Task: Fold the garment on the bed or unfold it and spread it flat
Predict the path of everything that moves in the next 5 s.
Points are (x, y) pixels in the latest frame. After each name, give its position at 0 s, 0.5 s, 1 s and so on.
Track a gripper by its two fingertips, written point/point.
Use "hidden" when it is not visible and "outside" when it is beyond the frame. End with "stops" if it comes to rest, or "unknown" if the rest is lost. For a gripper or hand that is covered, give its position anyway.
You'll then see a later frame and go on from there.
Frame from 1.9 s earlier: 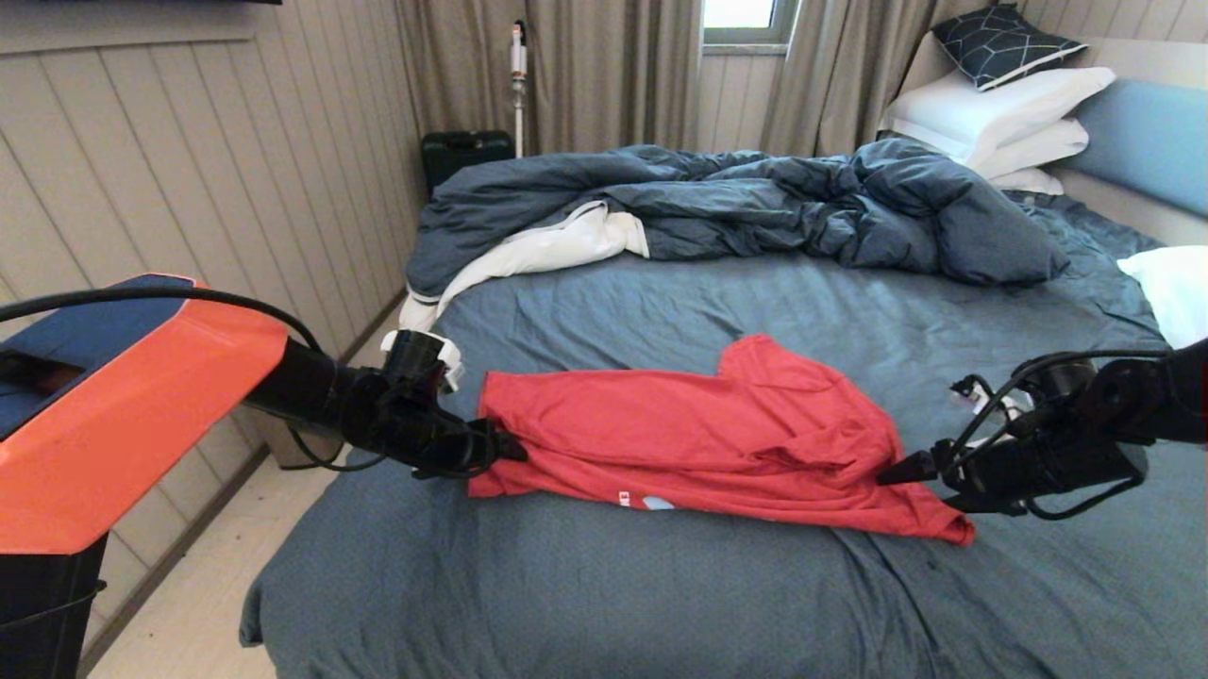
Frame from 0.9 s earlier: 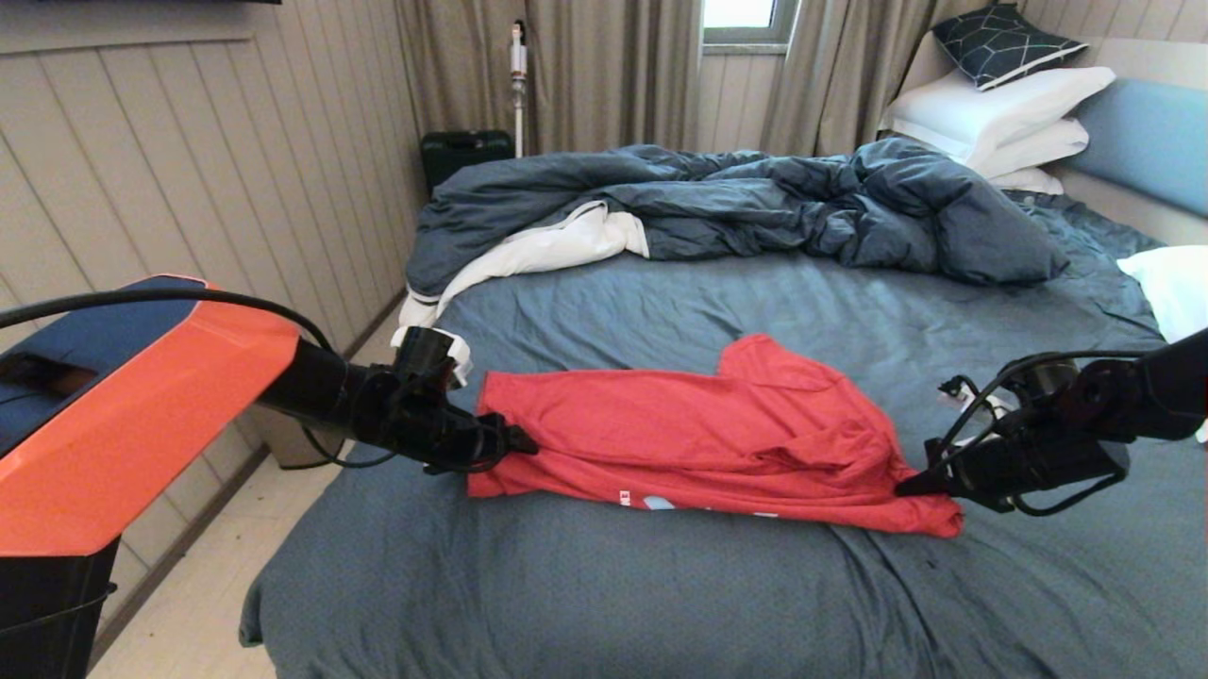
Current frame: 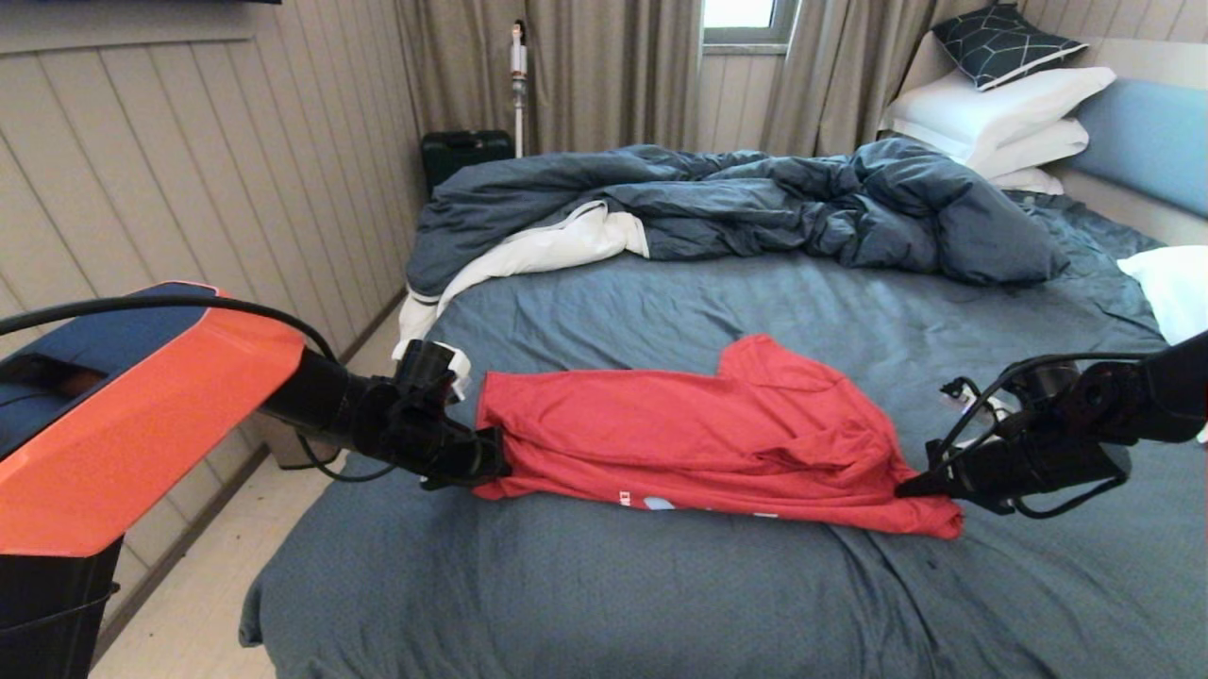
red T-shirt: (717, 439) (720, 443) (724, 452) (730, 466) (733, 478) (736, 488) (723, 507) stops
robot's left gripper: (501, 472)/(512, 469) (513, 466)/(515, 465) (496, 484)/(499, 483) (481, 493)/(484, 493) (465, 524)/(469, 524) (467, 536)/(470, 536) (443, 543)/(489, 539) (432, 516)/(493, 510) (497, 494)/(499, 494) (552, 530)/(554, 531) (576, 548)/(578, 549)
robot's right gripper: (906, 488)/(909, 489) (910, 487)/(912, 487) (929, 492)/(932, 493) (960, 510)/(962, 511) (971, 530)/(974, 531) (969, 540)/(972, 541) (949, 538)/(986, 552) (960, 510)/(1009, 526) (973, 469)/(975, 470) (945, 462)/(947, 463) (943, 466)/(945, 467)

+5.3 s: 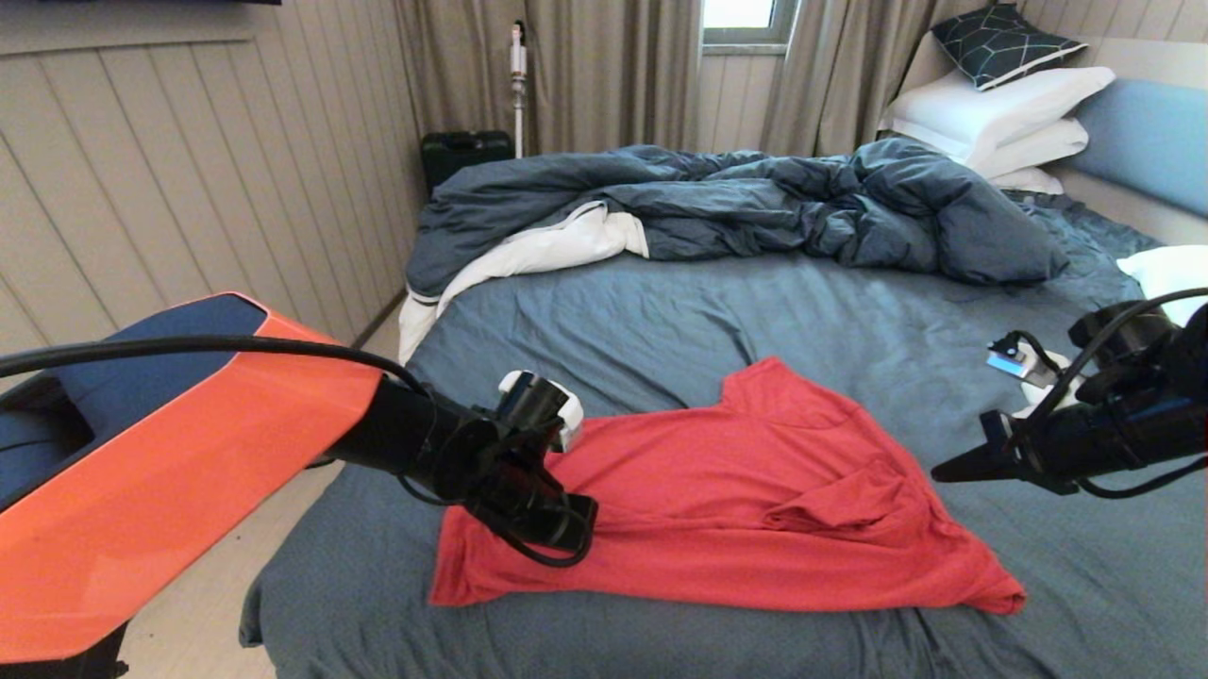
robot's left gripper: (580, 533)/(582, 534) (580, 517)/(581, 517) (567, 458)/(568, 458) (529, 449)/(530, 449) (477, 440)/(479, 439) (443, 417)/(469, 409) (435, 432)/(482, 418) (438, 431)/(492, 414) (452, 446)/(503, 431) (487, 437)/(489, 436) (489, 440)/(491, 440)
robot's right gripper: (942, 468)/(944, 469) (941, 470)/(943, 471) (940, 472)/(942, 473) (936, 485)/(938, 486) (935, 448)/(937, 449) (914, 395)/(948, 410) (858, 383)/(906, 401) (834, 385)/(889, 402) (832, 385)/(889, 403) (828, 390)/(885, 407) (818, 393)/(875, 409)

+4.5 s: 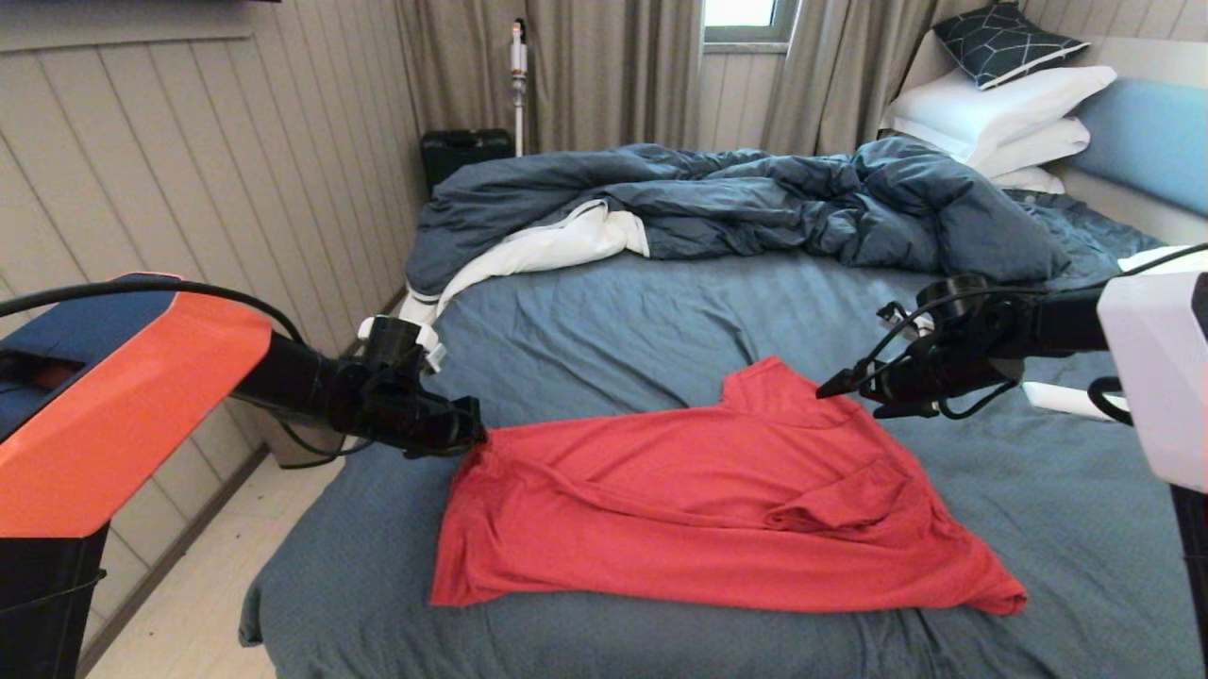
red T-shirt: (719, 507) (719, 507) (719, 507) (718, 505) (717, 504) (716, 504) (718, 512) (721, 521) (724, 528) stops
robot's left gripper: (485, 437)/(490, 435) (489, 440)/(491, 439) (489, 441)/(490, 440) (492, 424)/(493, 423) (473, 413)/(474, 413) (455, 422)/(457, 421) (445, 435)/(447, 435) (431, 455)/(433, 454) (429, 487)/(430, 486) (420, 521)/(444, 516) (398, 505)/(449, 496)
robot's right gripper: (828, 389)/(886, 407) (819, 393)/(876, 409) (831, 400)/(860, 409) (846, 398)/(848, 398) (855, 383)/(856, 384) (871, 383)/(873, 384) (913, 396)/(915, 397) (931, 424)/(933, 424) (941, 456)/(943, 457) (934, 472)/(961, 478) (932, 444)/(985, 457)

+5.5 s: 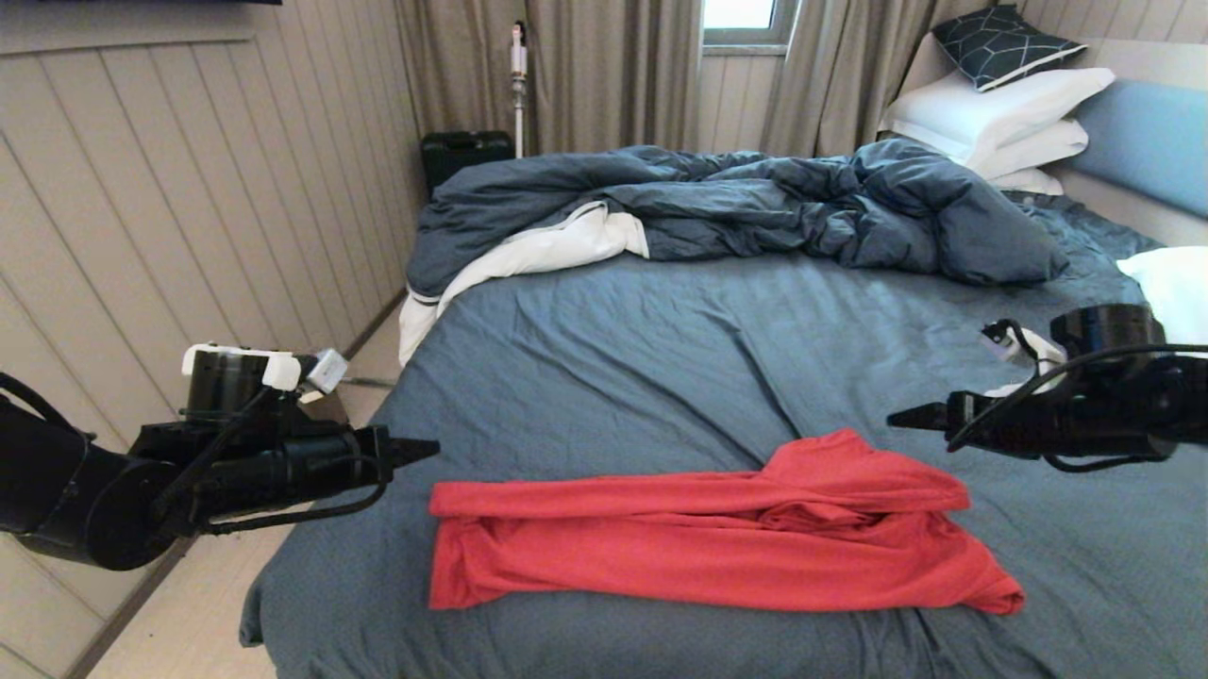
robot's left gripper: (391, 455)/(439, 443) (398, 449)/(400, 448) (398, 456)/(400, 456) (400, 460)/(402, 459) (401, 461)/(402, 461) (401, 461)/(402, 461) (401, 462)/(402, 461) (402, 463)/(403, 463) stops
robot's right gripper: (896, 413)/(953, 427) (848, 413)/(904, 425) (828, 418)/(884, 429) (816, 420)/(861, 427) (841, 432)/(843, 433) (850, 419)/(852, 420) (852, 418)/(857, 419) (831, 423)/(869, 429) (840, 432)/(859, 434) (851, 430)/(853, 430) (876, 394)/(878, 394)

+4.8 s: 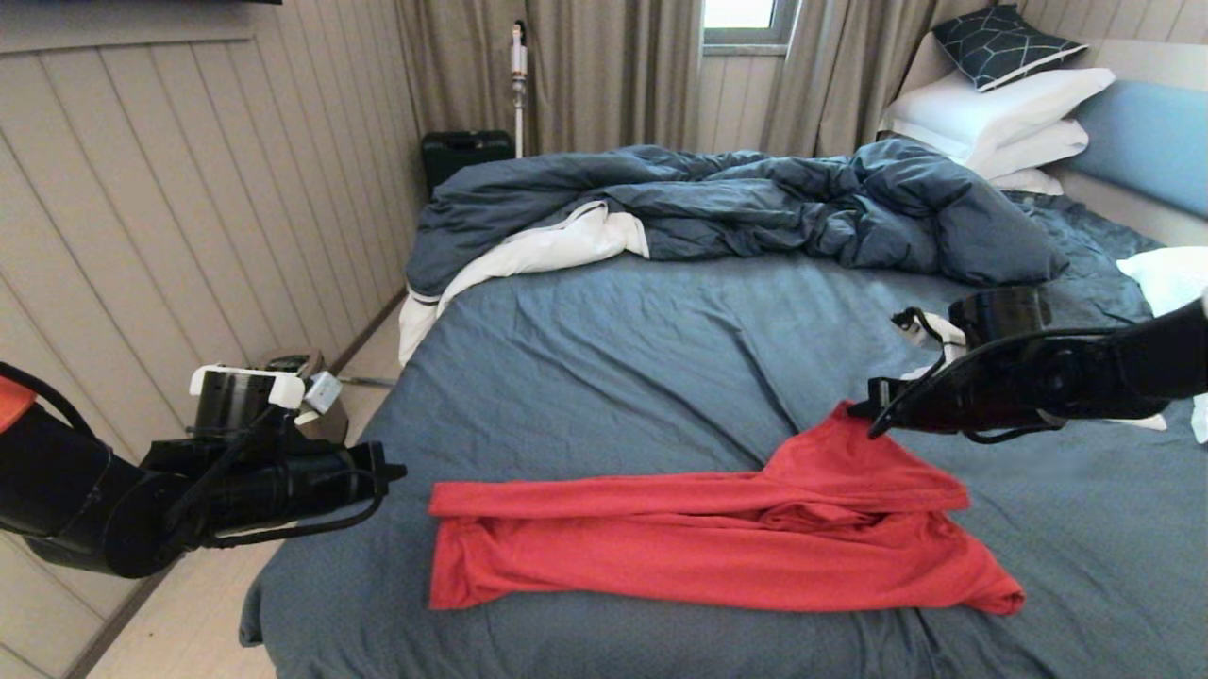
robot's left gripper: (404, 469)/(406, 469) (405, 472)/(406, 471) (407, 474)/(408, 474) (408, 475)/(409, 475) (408, 475)/(410, 475) (410, 477)/(412, 477) (412, 480)/(414, 480) (412, 481)/(414, 481) (412, 481)/(414, 481) (413, 482)/(415, 481) (418, 449)/(419, 448)
robot's right gripper: (861, 404)/(862, 405) (906, 403)/(908, 403) (961, 461)/(963, 461) (983, 525)/(985, 525) (965, 563)/(993, 560) (948, 534)/(1004, 530) (951, 509)/(953, 509) (929, 499)/(932, 499) (897, 473)/(899, 473) (862, 453)/(864, 453) (834, 429)/(836, 430)

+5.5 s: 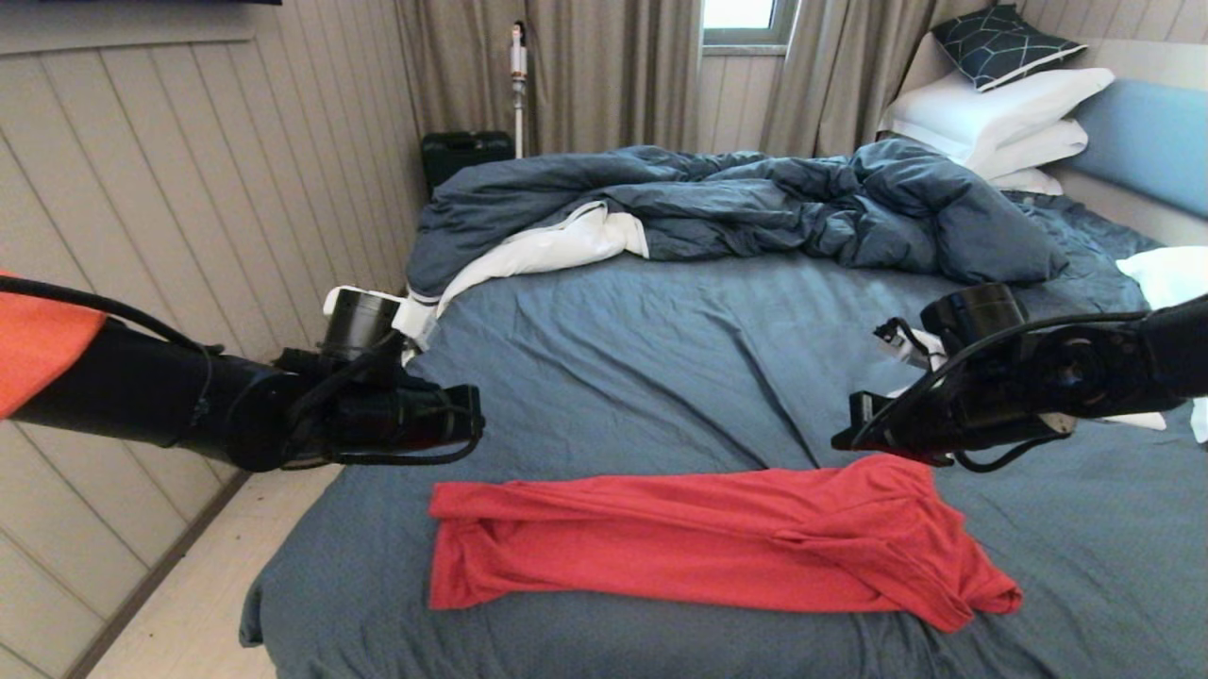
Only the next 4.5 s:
robot's left gripper: (480, 419)/(481, 419) (502, 449)/(504, 449) (520, 496)/(522, 496) (519, 528)/(521, 528) (529, 451)/(530, 451) (516, 467)/(518, 467) (503, 505)/(505, 505) (519, 523)/(520, 523) (522, 542)/(523, 542) (542, 482)/(544, 481)
robot's right gripper: (843, 435)/(845, 436) (855, 434)/(857, 435) (864, 435)/(867, 436) (867, 436)/(870, 436) (868, 439)/(871, 440) stops

